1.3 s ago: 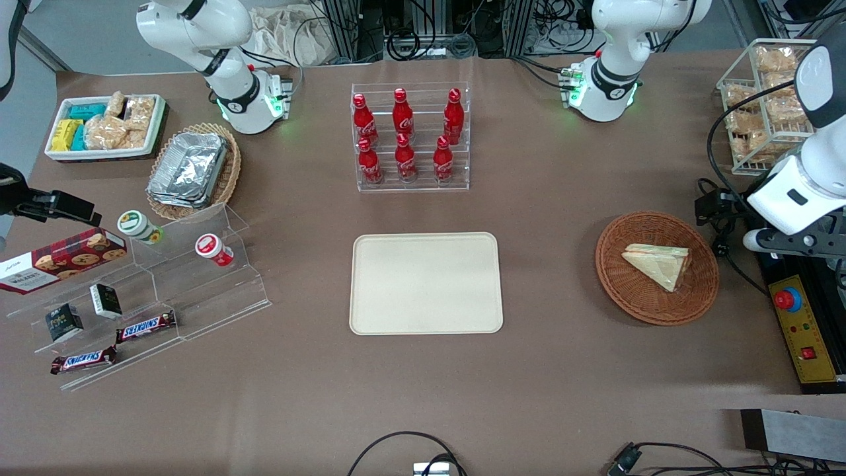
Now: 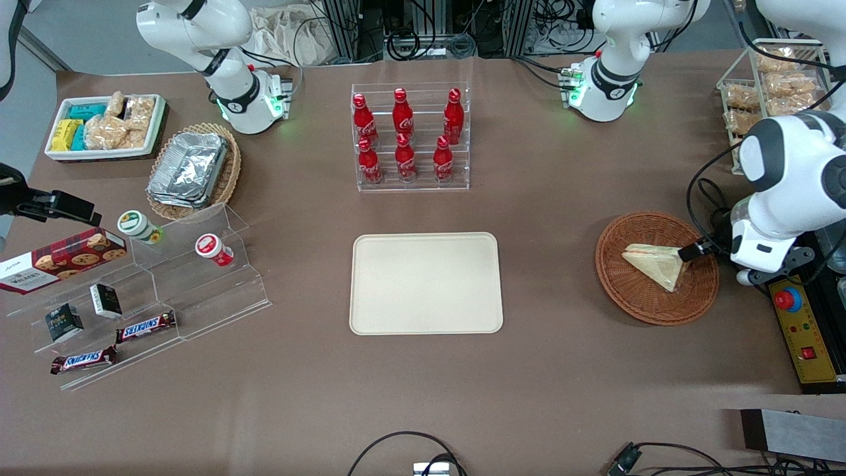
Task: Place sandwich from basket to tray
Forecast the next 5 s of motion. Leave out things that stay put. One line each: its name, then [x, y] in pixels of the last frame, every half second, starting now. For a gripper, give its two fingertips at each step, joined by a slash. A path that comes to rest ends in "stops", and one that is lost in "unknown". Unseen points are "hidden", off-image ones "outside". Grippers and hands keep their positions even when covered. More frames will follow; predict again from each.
wrapped triangular sandwich: [660, 264] [660, 264] [660, 264] [660, 266] [662, 268] hidden hidden hidden hidden hidden [482, 280]
right gripper: [720, 268]/[720, 245] [700, 272]/[703, 249] [679, 275]/[685, 253] [671, 278]/[679, 259] [674, 282]/[683, 266] [591, 281]/[602, 272] [507, 280]/[521, 278] [476, 281]/[492, 281] [472, 282]/[494, 282] [518, 281]/[544, 281] [575, 278]/[605, 278]

